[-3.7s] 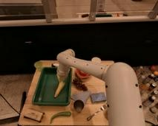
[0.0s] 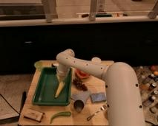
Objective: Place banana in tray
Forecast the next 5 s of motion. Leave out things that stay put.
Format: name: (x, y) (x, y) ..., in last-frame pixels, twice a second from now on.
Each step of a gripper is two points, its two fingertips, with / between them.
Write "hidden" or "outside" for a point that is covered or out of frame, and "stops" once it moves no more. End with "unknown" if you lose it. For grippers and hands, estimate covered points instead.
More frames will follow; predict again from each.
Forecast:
robot's right gripper: (62, 82)/(59, 84) (65, 80)/(54, 85) (65, 79)/(52, 86) (65, 78)/(52, 85) (65, 77)/(52, 84) stops

